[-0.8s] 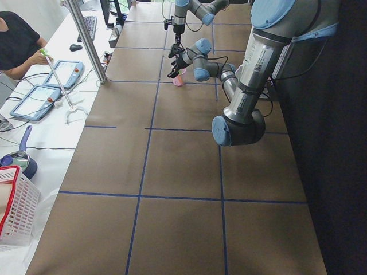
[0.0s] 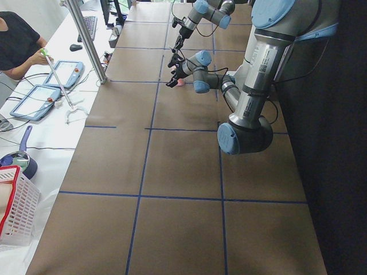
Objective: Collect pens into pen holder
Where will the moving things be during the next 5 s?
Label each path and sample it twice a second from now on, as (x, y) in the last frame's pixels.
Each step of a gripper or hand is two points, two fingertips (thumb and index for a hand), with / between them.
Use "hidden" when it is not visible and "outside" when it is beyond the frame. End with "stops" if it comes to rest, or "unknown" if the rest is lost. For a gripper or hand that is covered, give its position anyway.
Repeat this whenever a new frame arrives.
orange highlighter pen: (174, 51) (174, 56) (173, 61) hidden hidden hidden (177, 72) stops
robot's left gripper: (167, 86)/(172, 75) (166, 86)/(171, 75) (166, 86)/(171, 75) (166, 86)/(171, 75) (161, 94)/(167, 83) (152, 111)/(159, 101) (137, 134)/(146, 121) (135, 158)/(144, 142) (144, 170)/(150, 152) (156, 184)/(159, 164) (162, 195)/(166, 174)
robot's right gripper: (174, 55)/(174, 53) (173, 60)/(173, 59) (173, 64)/(173, 62) (174, 65)/(175, 59) (170, 57)/(170, 52) (168, 44)/(168, 38) (167, 26)/(167, 20) (168, 12)/(168, 6) (173, 4)/outside (178, 4)/outside (180, 4)/outside

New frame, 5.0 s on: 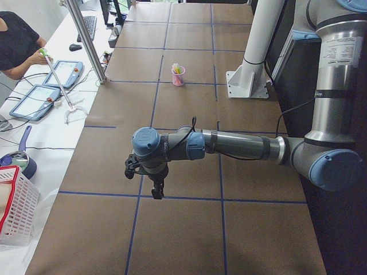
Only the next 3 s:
person's hand: (43, 52)/(52, 59) (43, 52)/(52, 59) (43, 52)/(52, 59) (44, 52)/(52, 59) (44, 52)/(52, 59) (38, 48)/(49, 57) (34, 45)/(48, 55)
robot's left gripper: (162, 195)/(166, 174) (164, 189)/(166, 168) (165, 181)/(166, 161) (163, 180)/(165, 161) (173, 190)/(174, 170) (177, 189)/(178, 169) (178, 190)/(178, 170)

